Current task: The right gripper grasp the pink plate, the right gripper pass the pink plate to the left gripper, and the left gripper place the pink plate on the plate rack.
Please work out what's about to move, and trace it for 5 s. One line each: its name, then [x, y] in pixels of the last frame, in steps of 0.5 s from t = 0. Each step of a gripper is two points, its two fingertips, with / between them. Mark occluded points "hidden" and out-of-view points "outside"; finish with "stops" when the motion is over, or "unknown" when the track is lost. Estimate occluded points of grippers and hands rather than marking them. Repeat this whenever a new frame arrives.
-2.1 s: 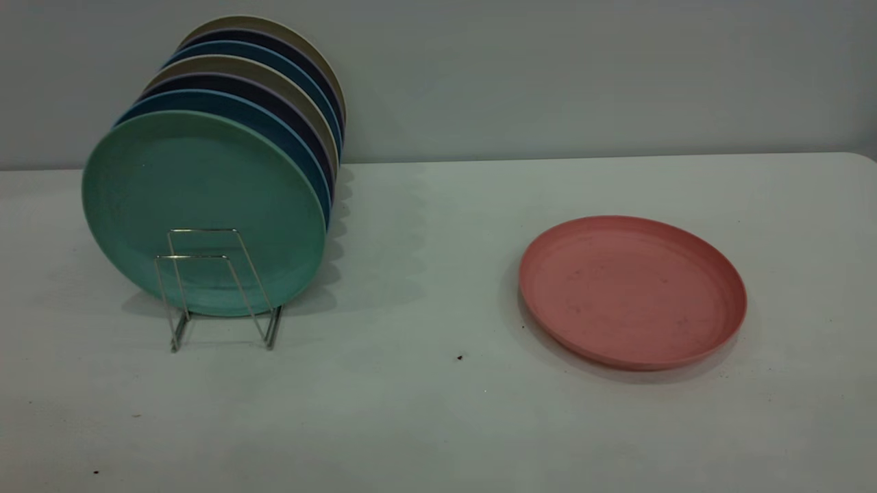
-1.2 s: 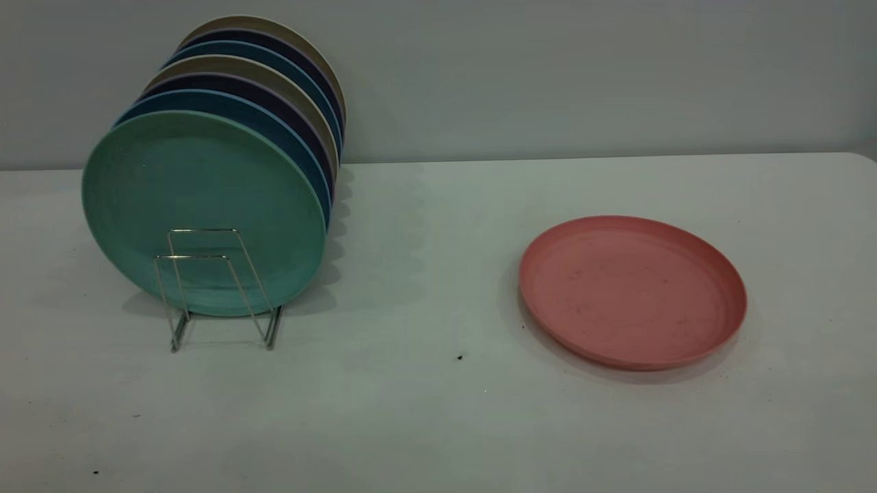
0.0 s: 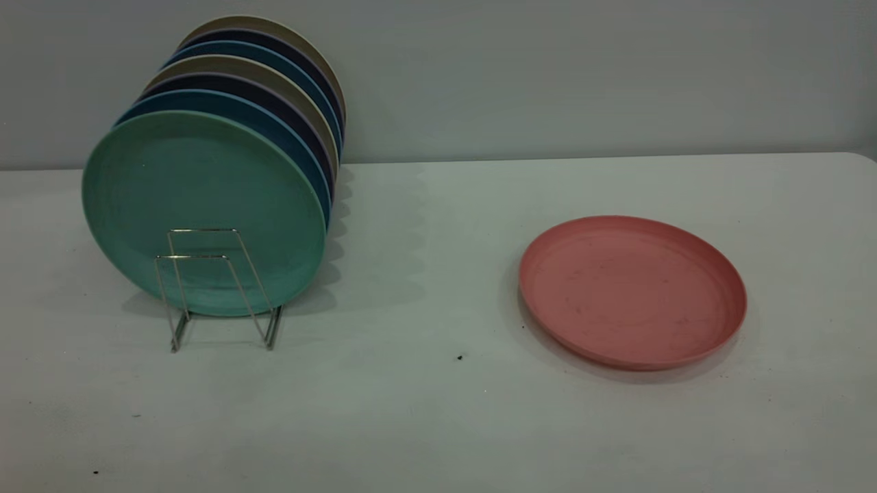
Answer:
pink plate: [633, 292] [633, 292] [633, 292] [633, 292] [633, 292] [633, 292] [633, 292] [626, 301] [600, 295] [561, 270] [508, 243]
robot's left gripper: outside outside outside outside outside outside outside outside outside [69, 180]/[107, 141] [152, 192]/[185, 154]
robot's right gripper: outside outside outside [744, 180]/[783, 188] [743, 248]/[776, 260] [724, 284]/[753, 294] [712, 294]/[739, 304] [718, 300]/[720, 301] [686, 305]/[686, 306] [656, 242]/[657, 243] [598, 245]/[599, 246]

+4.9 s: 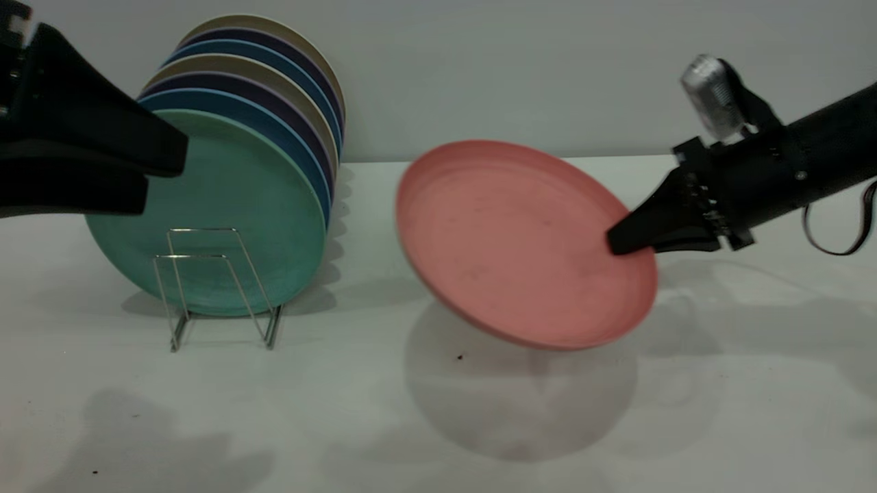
pink plate: [526, 244] [412, 238] [355, 181] [310, 197] [266, 213] [241, 221] [225, 239] [209, 219] [197, 175] [147, 185] [121, 162]
robot's left gripper: [145, 195]/[179, 157] [158, 182]/[192, 142] [156, 182]/[191, 141] [163, 182]/[195, 139] [158, 183]/[192, 141] [158, 211]/[168, 201] [148, 211]/[157, 207] [137, 208]/[145, 208] [141, 107]/[148, 115] [102, 110]/[105, 123] [90, 73]/[90, 89]
robot's right gripper: [613, 245]/[613, 246] [512, 237]/[513, 237] [466, 176]/[467, 177] [477, 184]/[477, 185] [417, 198]/[418, 199] [386, 188]/[389, 191] [442, 136]/[465, 176] [617, 156]/[637, 195] [693, 270]/[694, 270] stops

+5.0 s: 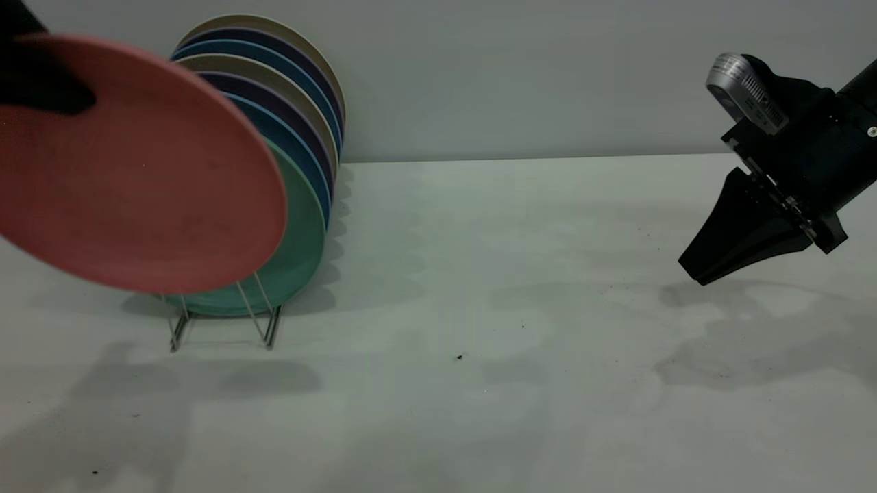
pink plate: [121, 164] [121, 137] [132, 121] [138, 116] [152, 146] [159, 166] [174, 200] [190, 238] stops
robot's left gripper: [88, 81]/[88, 96] [98, 63]/[95, 76] [121, 30]/[119, 42] [127, 38]/[125, 50] [145, 73]/[144, 84] [152, 94]/[151, 105] [153, 82]/[149, 115] [134, 129]/[121, 162] [77, 66]/[87, 90] outside outside
robot's right gripper: [689, 270]/[690, 271] [689, 269]/[690, 271] [688, 269]/[691, 271] [688, 268]/[691, 271] [689, 269]/[692, 272] [688, 269]/[692, 272] [690, 271]/[694, 274] [691, 271]/[695, 274] [691, 271]/[696, 274] [737, 270]/[743, 269] outside

